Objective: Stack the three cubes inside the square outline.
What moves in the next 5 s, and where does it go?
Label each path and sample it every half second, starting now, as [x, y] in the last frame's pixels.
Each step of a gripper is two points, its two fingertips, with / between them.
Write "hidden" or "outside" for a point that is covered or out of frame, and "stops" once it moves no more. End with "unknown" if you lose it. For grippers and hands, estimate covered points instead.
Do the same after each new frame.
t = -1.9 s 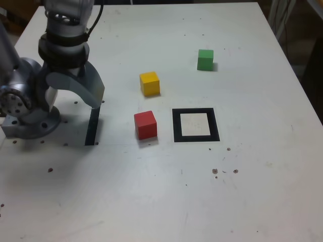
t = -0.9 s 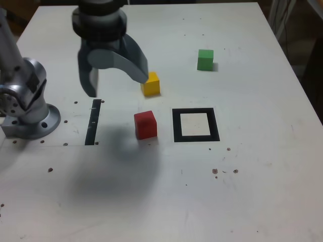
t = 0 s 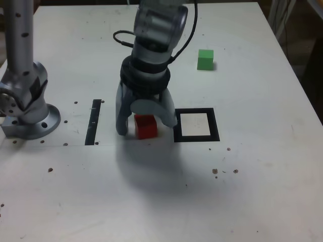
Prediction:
red cube: [146, 125] [147, 126] [146, 125] [157, 113] [180, 112] [195, 119] stops
gripper: [164, 131]/[125, 127] [155, 136]/[134, 134] [145, 131]/[135, 130] [164, 116]/[155, 115] [187, 116]/[178, 115] [196, 127]/[187, 125] [195, 124]/[185, 122] [224, 129]/[183, 121] [210, 95]/[166, 87] [169, 62]/[130, 59] [168, 82]/[133, 80]

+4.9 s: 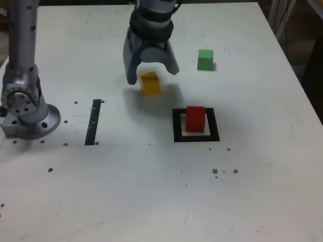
yellow cube: [150, 84] [150, 84] [152, 82] [154, 77] [176, 83] [191, 92] [194, 104] [196, 105] stops
gripper: [169, 81]/[133, 78] [160, 88]/[137, 87] [153, 92]/[143, 92] [153, 82]/[146, 82] [174, 73]/[166, 73] [193, 103]/[184, 101] [192, 111]/[184, 109] [197, 113]/[187, 111] [222, 117]/[184, 109] [219, 94]/[175, 86] [214, 32]/[172, 29]

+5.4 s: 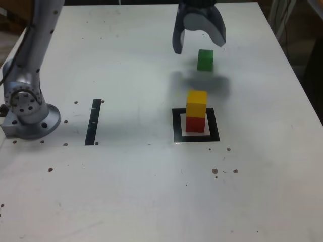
green cube: [205, 60] [205, 60] [205, 60] [205, 60] [205, 56] [199, 37] [194, 48] [194, 69] [194, 82] [194, 86] [196, 88]
gripper: [221, 56]/[184, 49] [220, 65]/[189, 58] [215, 67]/[197, 63] [206, 64]/[201, 63] [206, 65]/[200, 64] [204, 31]/[197, 30] [194, 57]/[186, 56] [195, 76]/[187, 74] [193, 87]/[185, 86] [199, 91]/[189, 90] [208, 98]/[188, 94]

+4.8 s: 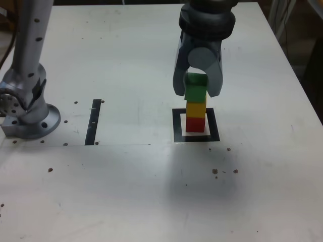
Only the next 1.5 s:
gripper: [206, 95]/[188, 92] [220, 99]/[186, 93] [231, 95]/[184, 87] [205, 69]/[155, 61]

